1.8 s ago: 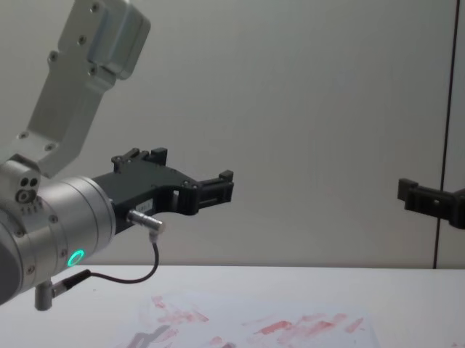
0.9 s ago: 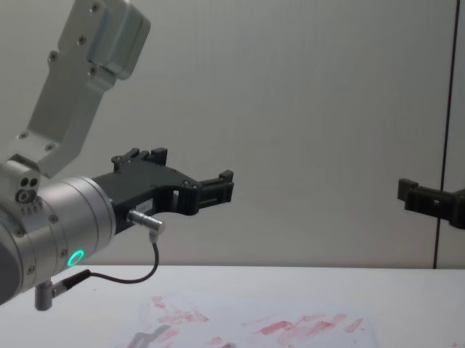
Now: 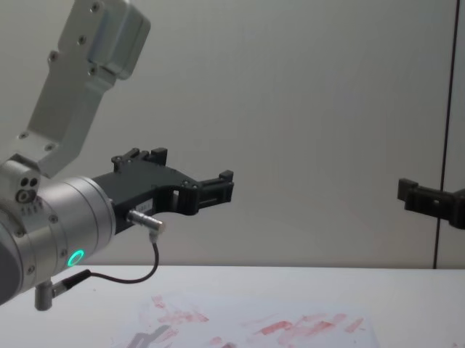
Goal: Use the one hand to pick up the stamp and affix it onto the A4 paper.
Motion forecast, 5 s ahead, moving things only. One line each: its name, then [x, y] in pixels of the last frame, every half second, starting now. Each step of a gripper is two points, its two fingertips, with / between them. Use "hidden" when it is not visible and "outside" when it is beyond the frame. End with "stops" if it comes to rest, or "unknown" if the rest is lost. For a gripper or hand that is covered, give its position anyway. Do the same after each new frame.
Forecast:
right gripper: [404, 189]/[464, 173] [405, 195]/[464, 178] [434, 261]/[464, 239] outside outside outside outside outside outside outside outside

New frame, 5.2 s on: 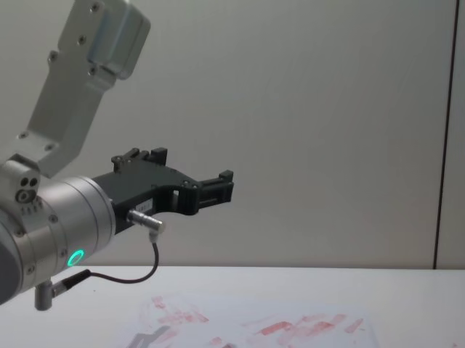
wooden stamp: hidden hidden hidden hidden [452, 317] [355, 273] [324, 292] [293, 312] [262, 331] [253, 304] [285, 241]
right gripper: outside outside outside outside [436, 315]/[453, 308] [339, 271]/[355, 266] [310, 292]/[326, 286] [281, 313]/[296, 306] [252, 334]/[267, 326] [243, 305]/[259, 299] [274, 240]/[289, 235]

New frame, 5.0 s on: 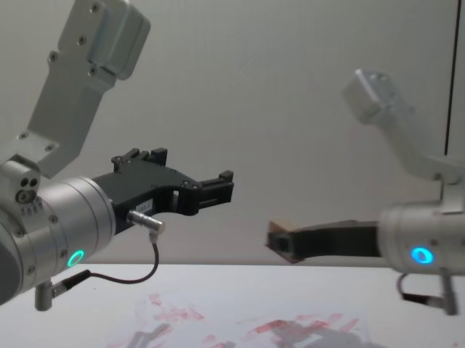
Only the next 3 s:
wooden stamp: [285, 241] [384, 284] [422, 307] [456, 329] [464, 344] hidden hidden
right gripper: [274, 240]/[289, 235] [370, 283]/[387, 278] [410, 307]/[426, 301] [446, 330]/[460, 323] [464, 346]/[464, 339] outside outside

